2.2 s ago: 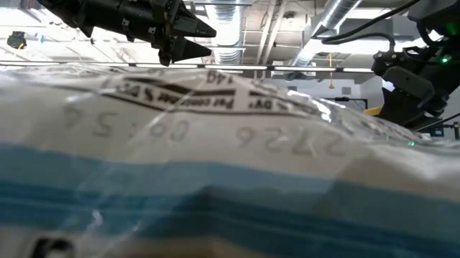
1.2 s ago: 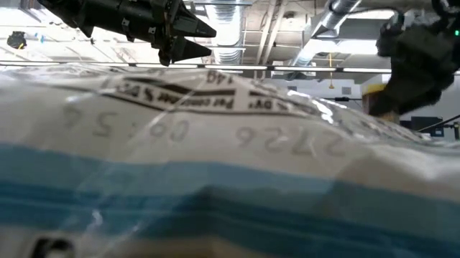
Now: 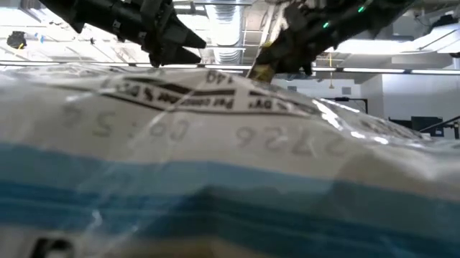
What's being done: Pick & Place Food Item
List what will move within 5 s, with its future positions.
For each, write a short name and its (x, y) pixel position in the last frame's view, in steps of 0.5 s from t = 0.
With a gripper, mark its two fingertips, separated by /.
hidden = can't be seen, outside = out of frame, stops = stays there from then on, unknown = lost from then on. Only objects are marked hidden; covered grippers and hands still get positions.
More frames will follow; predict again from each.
robot's left gripper: (201, 59)/(205, 45) (193, 69)/(197, 56) (188, 76)/(191, 63) (188, 76)/(191, 63) (188, 76)/(191, 63) (188, 75)/(191, 63) (188, 76)/(191, 63) (166, 94)/(172, 80) (120, 94)/(110, 78) (77, 106)/(53, 86) (40, 120)/(15, 104)
robot's right gripper: (258, 62)/(263, 71) (227, 110)/(235, 114) (228, 132)/(236, 134) (230, 135)/(238, 137) (231, 137)/(239, 139) (231, 135)/(241, 138) (239, 106)/(248, 111) (259, 68)/(267, 73) (278, 67)/(286, 69) stops

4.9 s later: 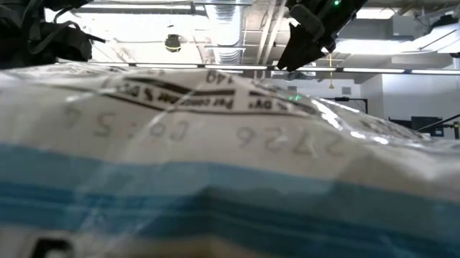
robot's left gripper: (42, 120)/(18, 106) (28, 122)/outside (27, 139)/outside (24, 140)/outside (17, 139)/outside (31, 135)/(15, 131) (53, 129)/(41, 124) (109, 108)/(101, 103) (182, 64)/(181, 61) (189, 77)/(190, 74) (202, 105)/(202, 104)
robot's right gripper: (280, 67)/(288, 70) (281, 68)/(290, 71) (283, 68)/(292, 70) (283, 68)/(292, 70) (283, 68)/(292, 70) (283, 68)/(292, 71) (283, 68)/(292, 71) (284, 69)/(293, 72) (284, 72)/(293, 73) (285, 82)/(296, 82) (285, 82)/(295, 82)

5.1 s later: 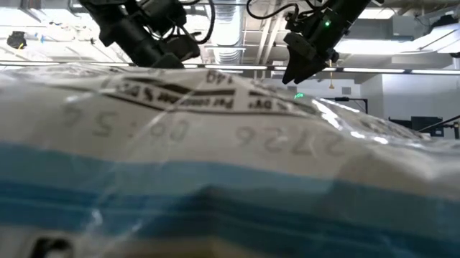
robot's left gripper: (201, 110)/(201, 110) (210, 119)/(211, 119) (208, 123)/(208, 123) (197, 130)/(196, 130) (196, 131)/(195, 131) (197, 124)/(196, 124) (198, 74)/(198, 65) (182, 61)/(175, 47) (180, 70)/(175, 58) (185, 62)/(181, 52) (183, 65)/(179, 54)
robot's right gripper: (285, 82)/(295, 82) (284, 82)/(295, 82) (285, 82)/(295, 82) (283, 81)/(293, 81) (283, 81)/(293, 82) (283, 82)/(293, 83) (292, 88)/(302, 88) (330, 97)/(338, 98) (369, 97)/(386, 103) (380, 133)/(396, 130) (370, 154)/(385, 149)

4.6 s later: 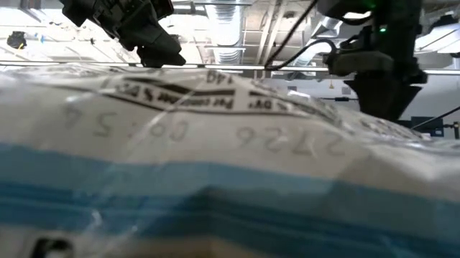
robot's right gripper: (368, 132)/(384, 131) (375, 162)/(389, 156) (397, 165)/(414, 169) (400, 183)/(420, 183) (396, 181)/(411, 182) (402, 181)/(412, 181) (425, 182)/(431, 179) (430, 184)/(433, 181) (432, 184)/(433, 182) (436, 183)/(438, 182) (426, 182)/(429, 181)

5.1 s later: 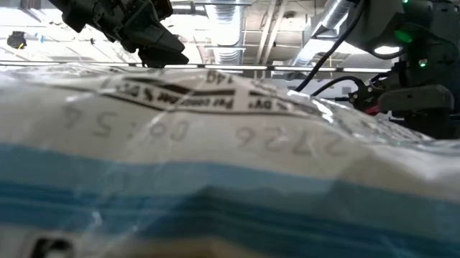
robot's right gripper: (426, 182)/(429, 181) (434, 183)/(438, 182) (435, 183)/(436, 182) (423, 164)/(423, 164) (420, 155)/(420, 155) (411, 153)/(411, 153) (386, 150)/(386, 150) (394, 134)/(394, 134) (410, 166)/(410, 166) (397, 163)/(396, 165) (392, 165)/(391, 167)

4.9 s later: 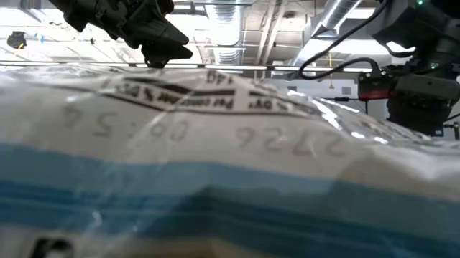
light blue plastic spoon: hidden hidden hidden hidden hidden hidden hidden (338, 98) (304, 89) (291, 82) (283, 76)
robot's left gripper: (191, 54)/(188, 43) (191, 54)/(188, 43) (191, 54)/(188, 43) (191, 54)/(188, 43) (191, 54)/(188, 43) (192, 54)/(188, 43) (193, 52)/(189, 40) (203, 34)/(199, 24) (222, 42)/(224, 28) (219, 53)/(222, 40) (217, 61)/(221, 48)
robot's right gripper: (391, 163)/(391, 165) (396, 178)/(394, 177) (405, 183)/(403, 181) (399, 180)/(397, 179) (398, 182)/(397, 182) (393, 172)/(393, 172) (374, 139)/(374, 139) (330, 96)/(330, 96) (301, 90)/(302, 89) (285, 85)/(286, 84) (278, 82)/(278, 82)

